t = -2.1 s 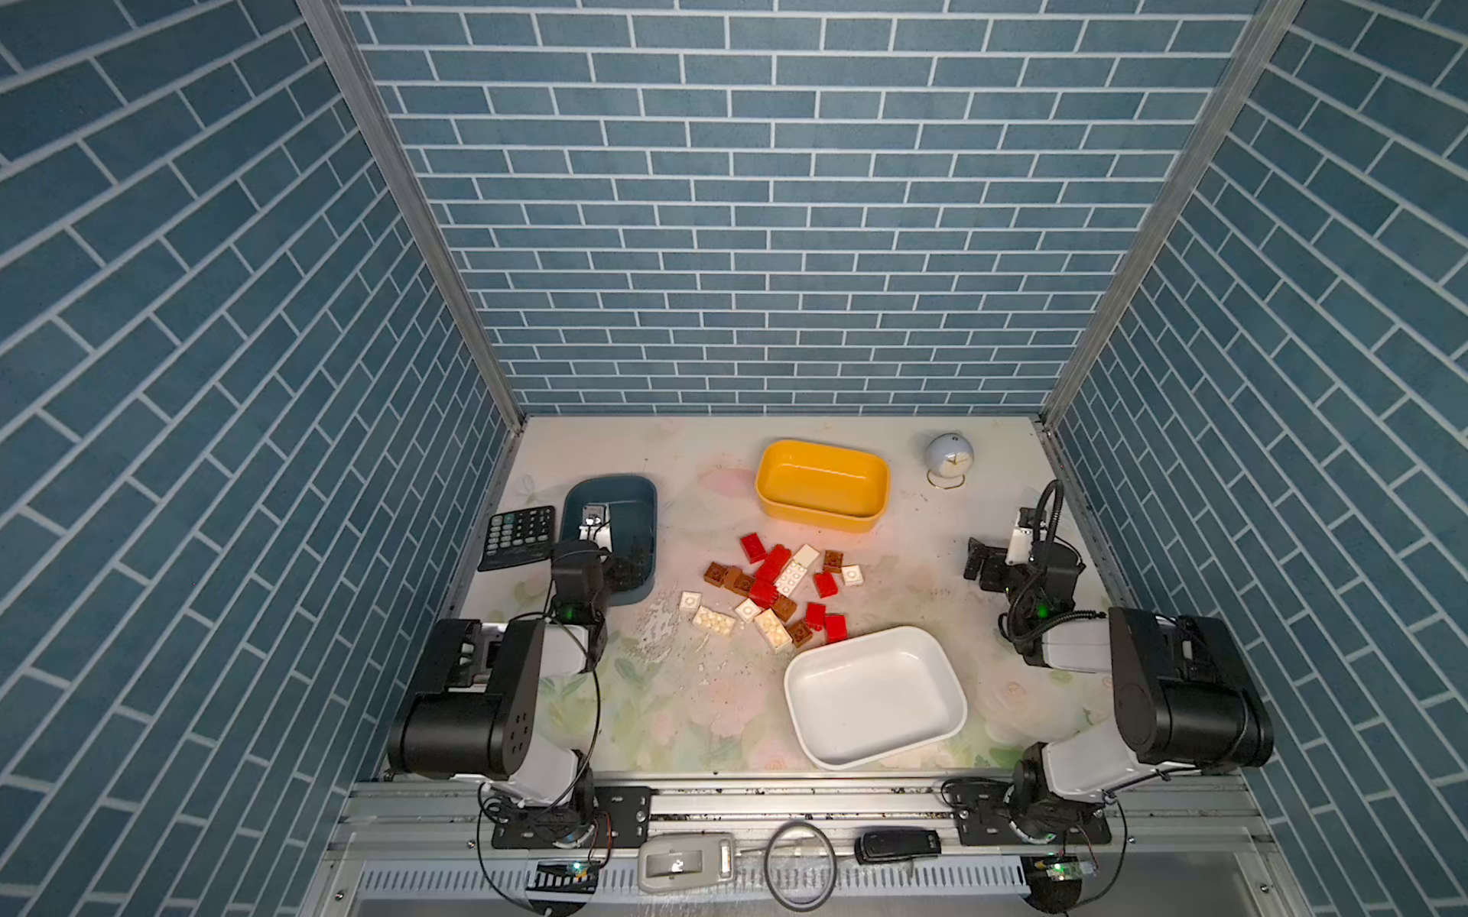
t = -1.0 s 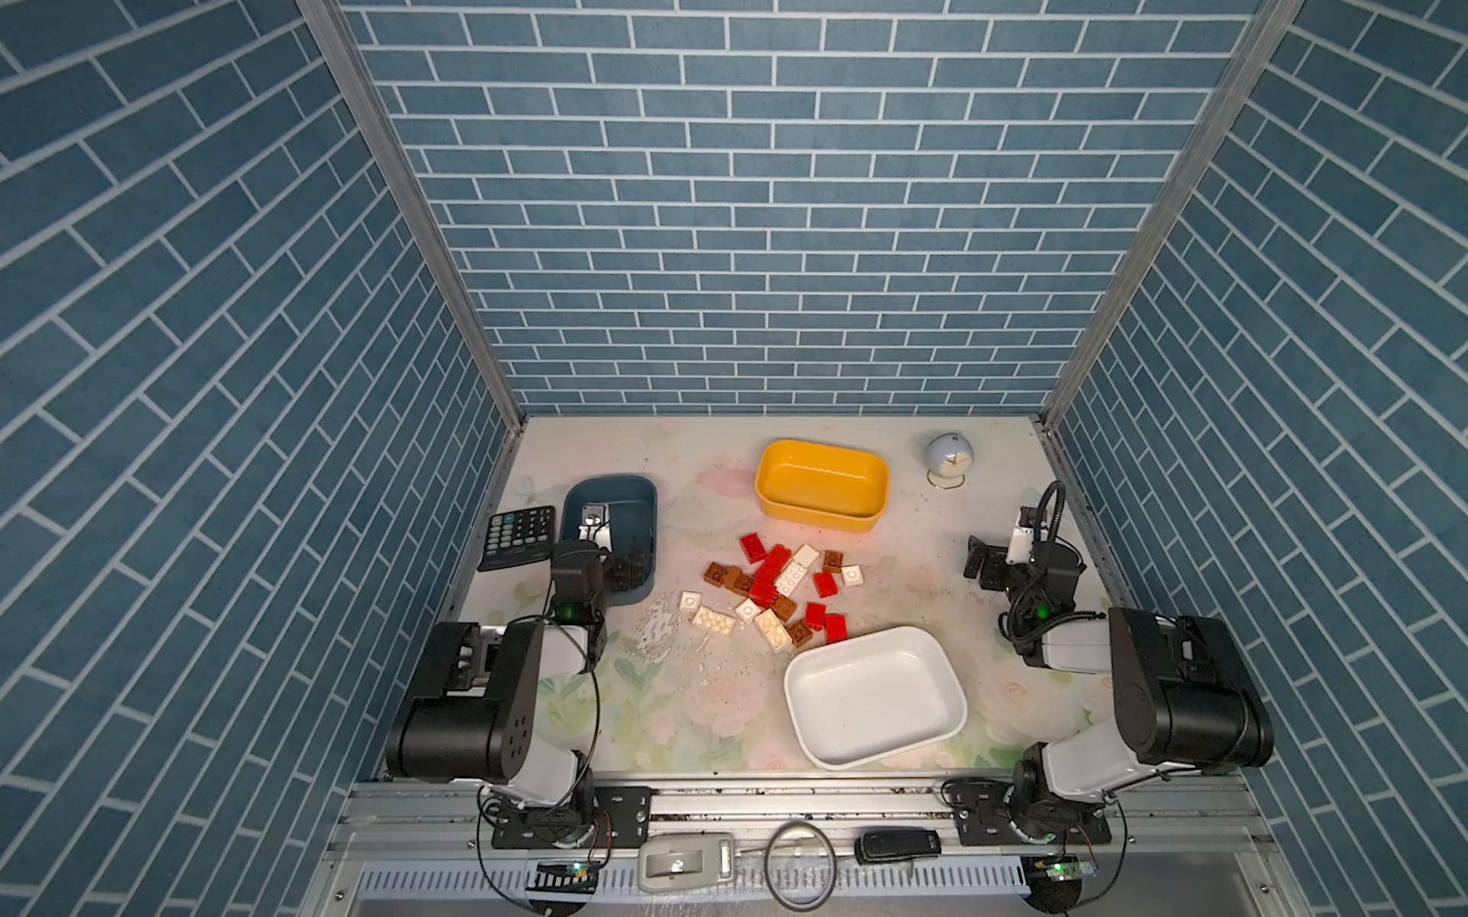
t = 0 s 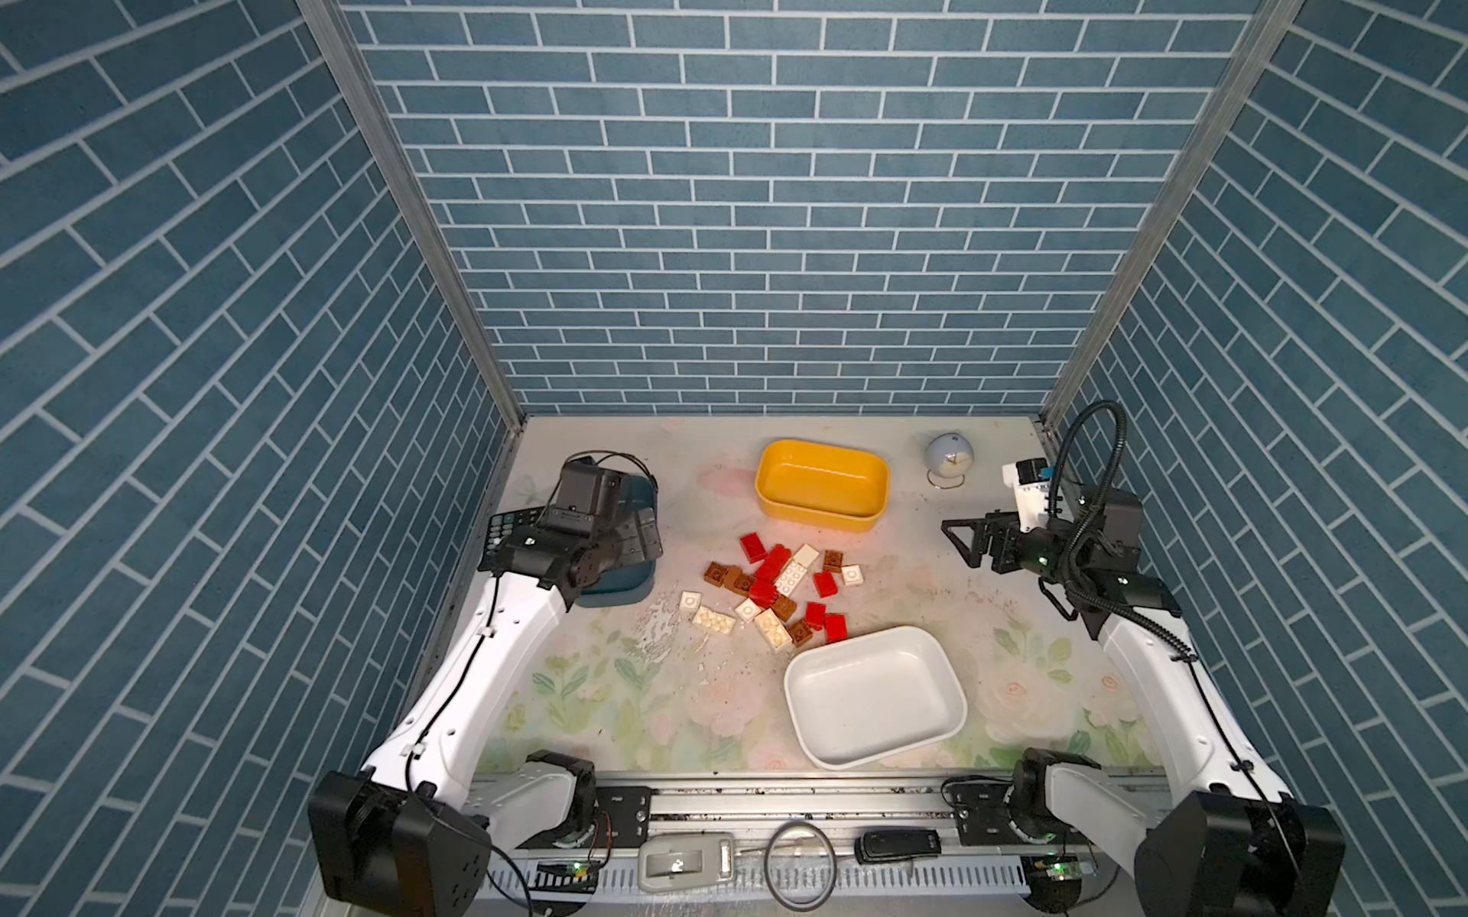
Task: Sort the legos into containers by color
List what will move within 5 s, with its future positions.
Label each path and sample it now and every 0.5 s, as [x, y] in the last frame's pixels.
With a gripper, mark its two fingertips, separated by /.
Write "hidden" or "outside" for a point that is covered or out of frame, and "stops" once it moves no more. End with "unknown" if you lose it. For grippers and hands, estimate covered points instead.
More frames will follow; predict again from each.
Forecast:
small white square lego: [688, 601] [688, 601] hidden hidden [688, 601] hidden hidden hidden [612, 523] stops
robot's left gripper: [589, 549]/[650, 533] [631, 610]/[687, 587] [668, 601]/[716, 594] [682, 597]/[715, 604] [682, 599]/[707, 604] [684, 604]/[701, 607] [667, 543]/[686, 546] [599, 530]/[617, 530] [581, 512]/[625, 511] [629, 592]/[680, 579] [671, 647]/[706, 603]
robot's right gripper: [945, 525]/[985, 519] [926, 561]/[957, 558] [897, 584]/[926, 576] [893, 593]/[922, 584] [889, 598]/[917, 589] [886, 600]/[914, 591] [878, 591]/[904, 581] [854, 590]/[878, 577] stops

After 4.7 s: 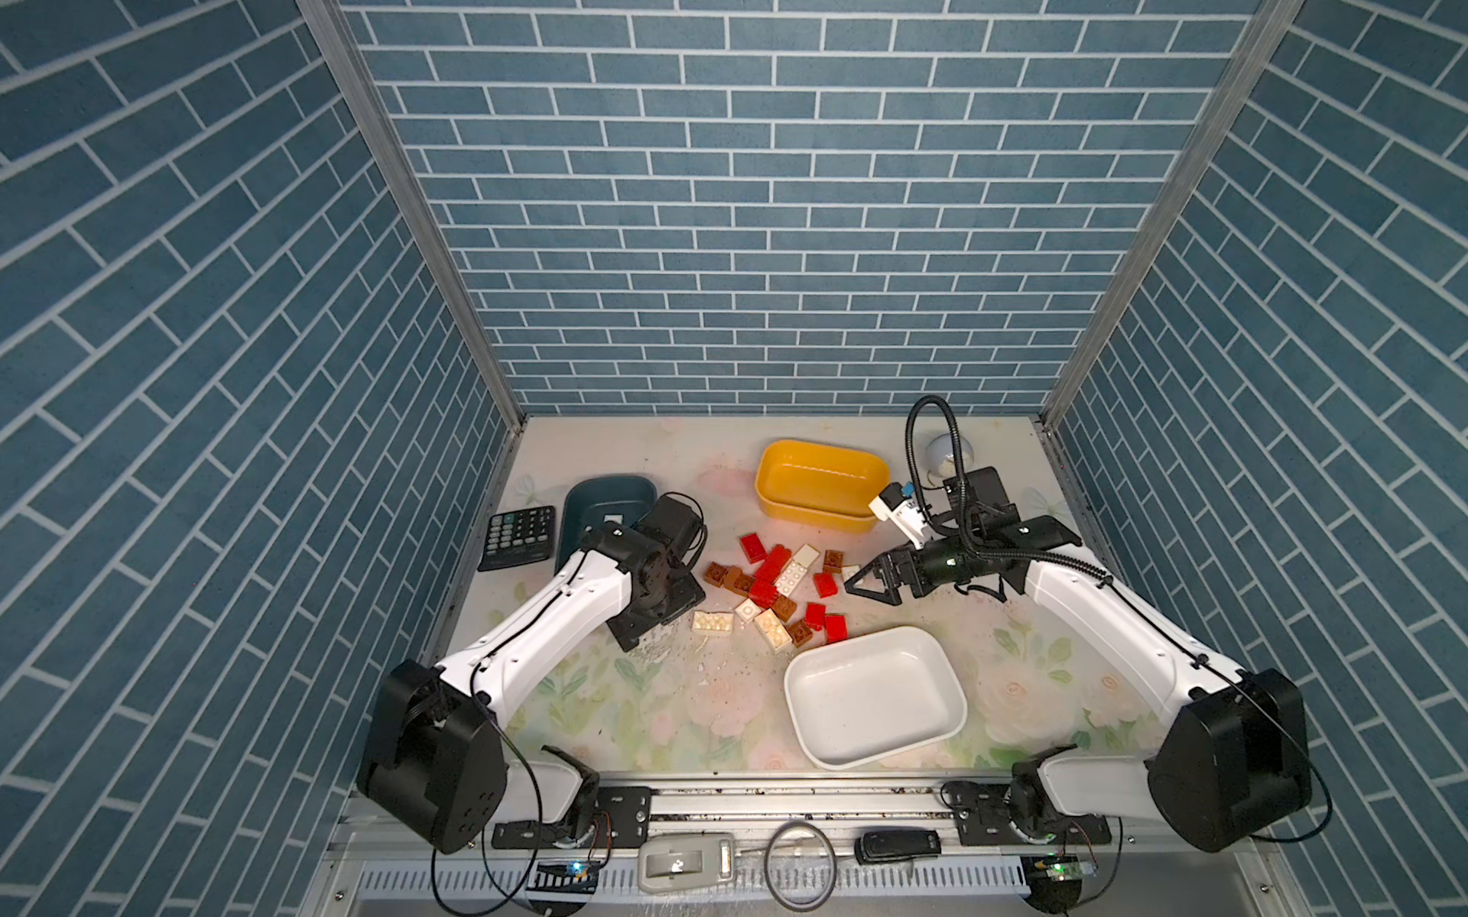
long white lego: [713, 621] hidden hidden hidden hidden [592, 539] [586, 556] hidden hidden hidden hidden
robot's left gripper: [637, 634]/[685, 602] [689, 644]/[716, 602] [709, 637]/[723, 610] [699, 626]/[710, 611] [638, 524]/[656, 514] [582, 535]/[602, 531] [566, 551]/[605, 546] [626, 532]/[671, 529] [678, 574]/[714, 577] [686, 582]/[720, 587] [696, 569]/[727, 574]

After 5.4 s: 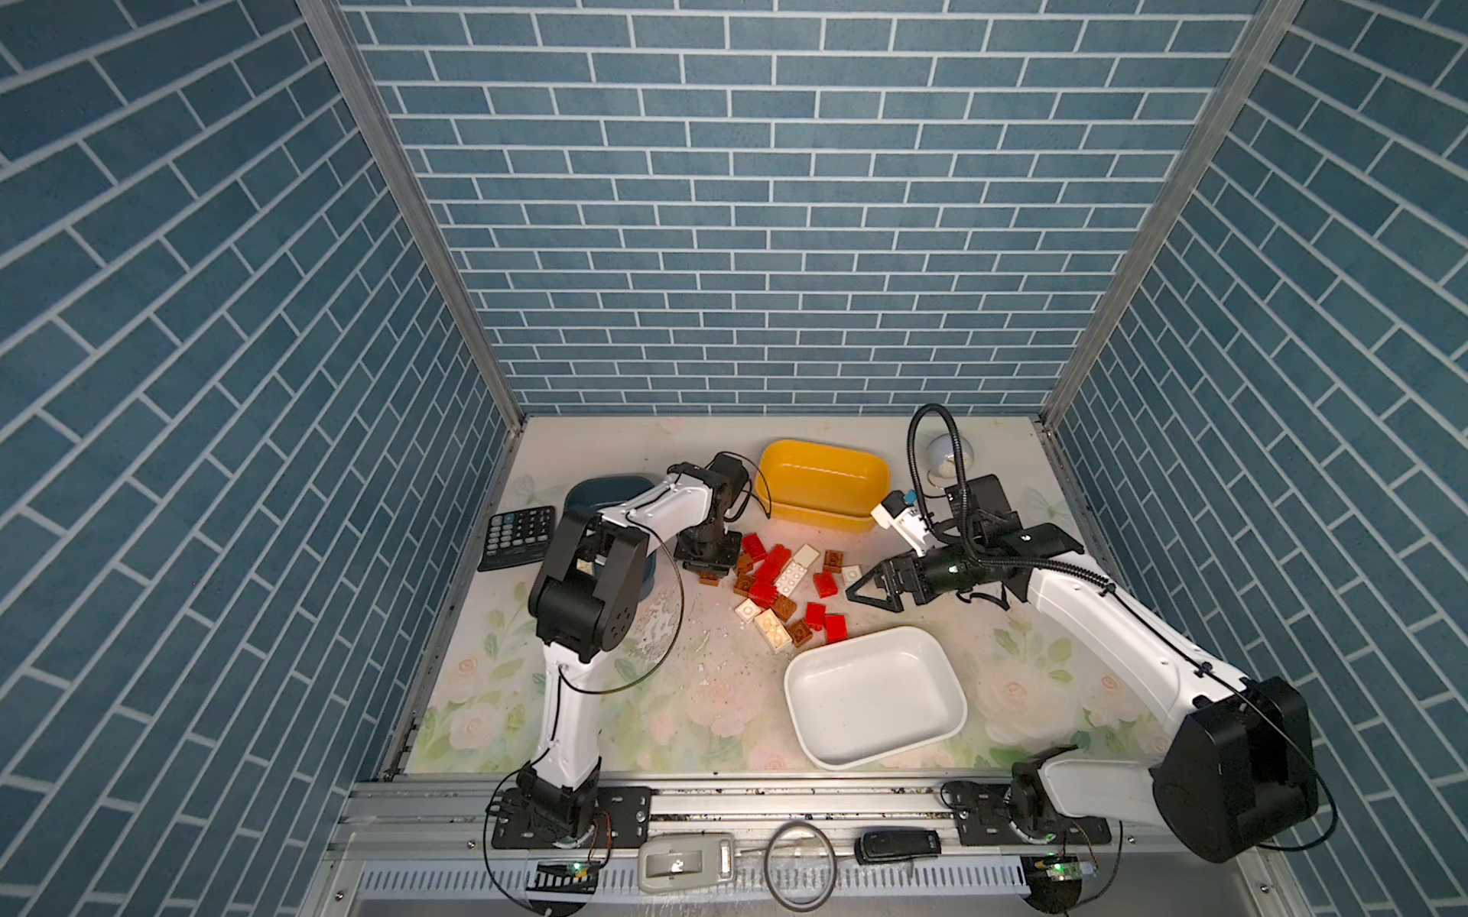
brown square lego: [709, 575] [732, 501] hidden hidden [791, 493] stops
robot's left gripper: [704, 572]/[721, 575] [723, 497]/[741, 498] [764, 480]/[781, 480] [774, 465]/[809, 463] [736, 501]/[776, 510] [727, 544]/[758, 563] [733, 556]/[753, 569] [733, 561]/[747, 570] [735, 549]/[746, 555] [780, 453]/[792, 456] [773, 462]/[800, 469]
robot's right gripper: [848, 595]/[875, 583] [847, 585]/[874, 573] [859, 555]/[892, 547] [863, 553]/[896, 546] [863, 560]/[895, 555] [862, 561]/[893, 556] [864, 571]/[895, 566] [864, 571]/[895, 566] [864, 573]/[895, 569] [864, 559]/[895, 553] [869, 554]/[904, 549]

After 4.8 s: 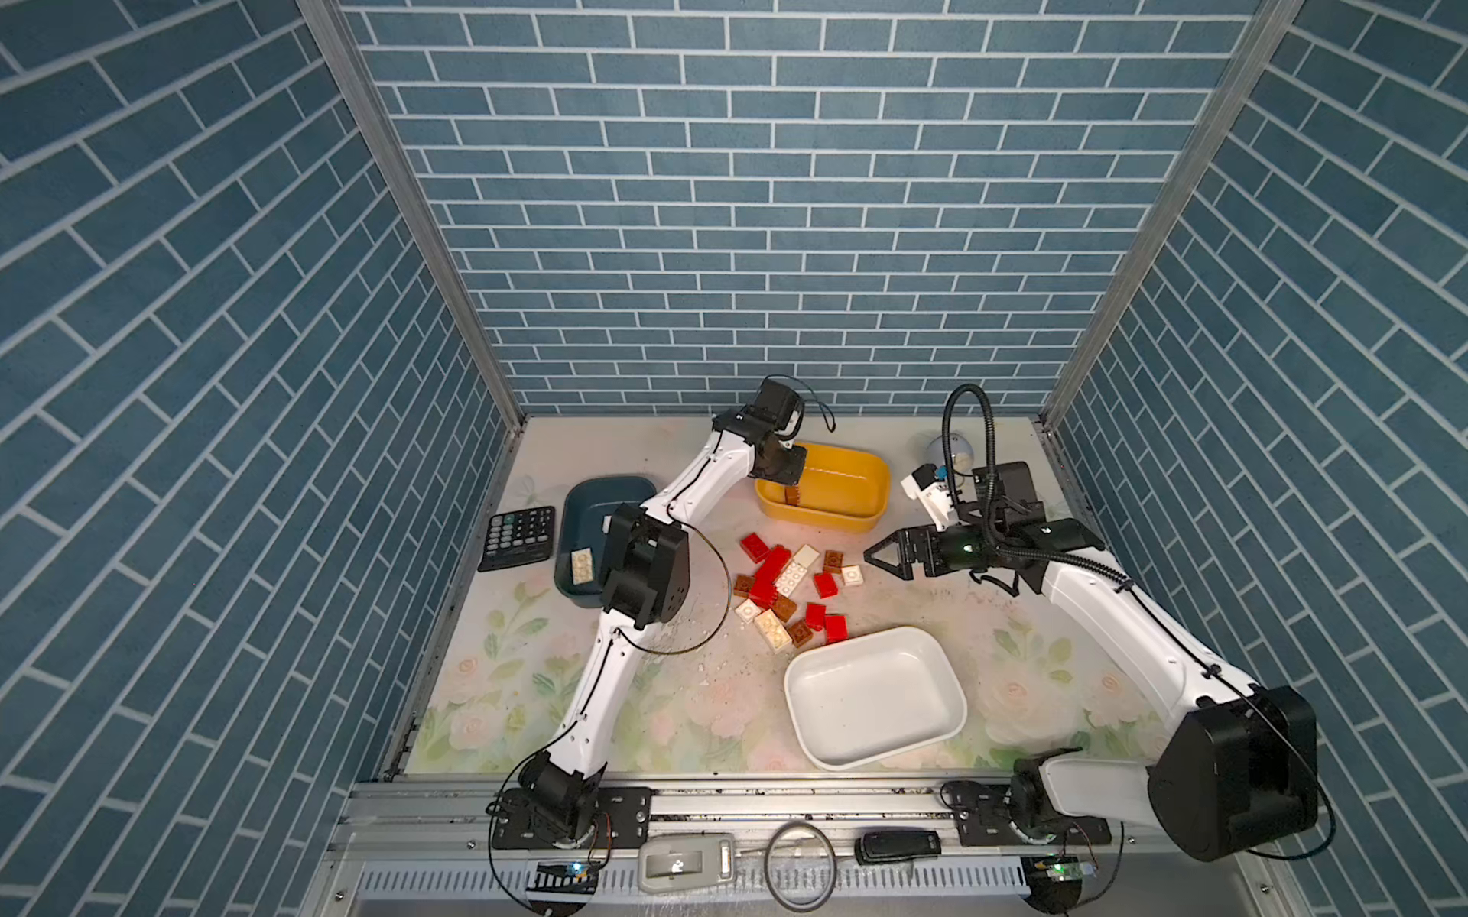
red rectangular lego: [755, 546] [755, 546] [755, 546] [755, 546] [755, 548] [755, 548] [755, 546] [755, 540] [775, 576] [820, 666] [820, 710]
robot's left gripper: [781, 468]/[795, 471] [756, 460]/[792, 470] [712, 519]/[755, 517] [733, 547]/[769, 537] [742, 547]/[765, 540] [746, 547]/[763, 542] [747, 549]/[765, 545] [746, 547]/[763, 545] [771, 543]/[790, 543] [823, 661]/[843, 668] [801, 657]/[844, 675]
robot's right gripper: [867, 555]/[901, 549] [872, 556]/[908, 552] [872, 558]/[906, 554] [870, 560]/[903, 556] [869, 561]/[901, 558] [869, 561]/[901, 558] [869, 562]/[901, 558] [869, 563]/[901, 560] [876, 561]/[909, 560] [888, 563]/[922, 563] [891, 568]/[926, 567]

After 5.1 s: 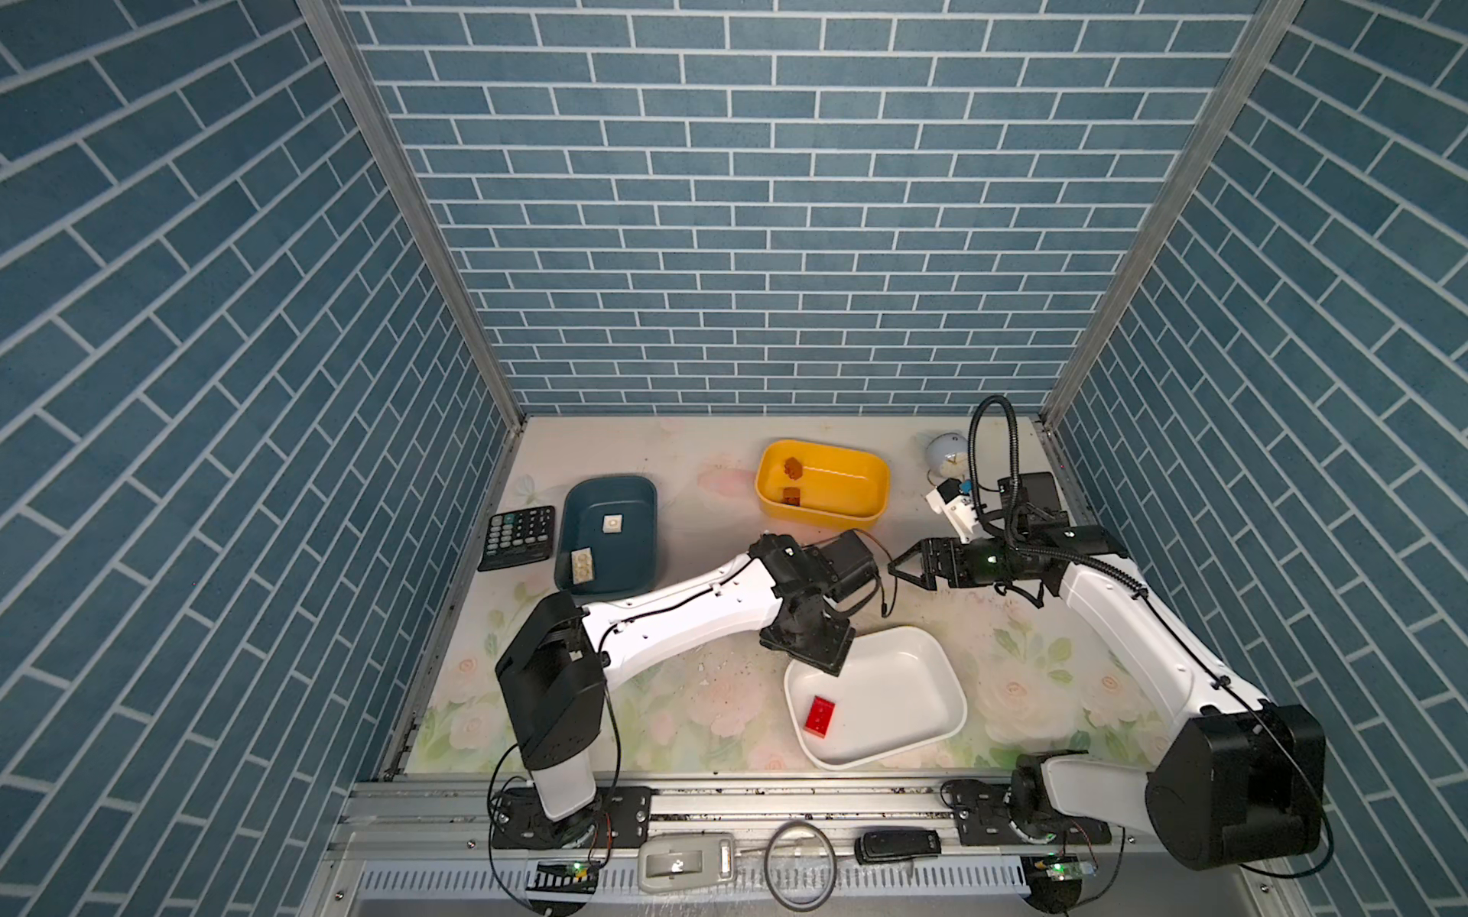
robot's left gripper: [792, 646]/[834, 663] [717, 573]/[754, 586] [715, 575]/[746, 587] [712, 576]/[742, 586] [709, 567]/[740, 575] [719, 574]/[742, 580] [723, 578]/[740, 582] [747, 513]/[765, 516] [782, 480]/[798, 481] [765, 478]/[800, 482] [756, 535]/[792, 546]

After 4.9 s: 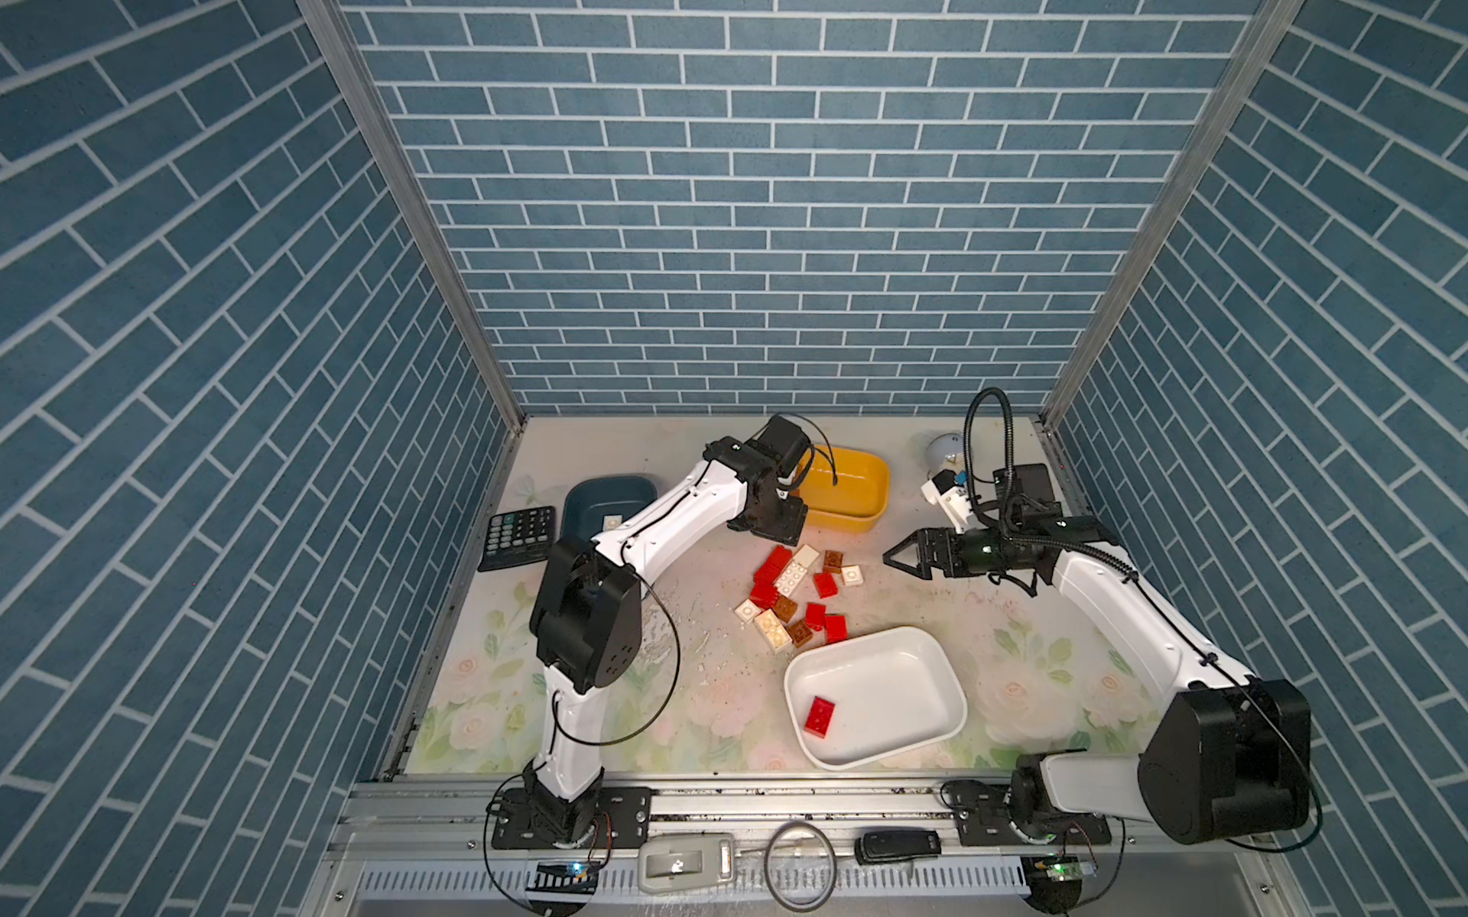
red lego: [778, 557] [778, 557] [778, 557] [778, 557] [778, 557] hidden hidden [830, 685] stops
robot's left gripper: [756, 524]/[793, 534] [763, 550]/[792, 560] [766, 546]/[791, 556] [765, 554]/[788, 563] [766, 554]/[781, 560] [771, 544]/[789, 550] [818, 653]/[837, 661] [809, 649]/[845, 665] [738, 578]/[773, 588] [743, 578]/[774, 588] [755, 566]/[780, 573]

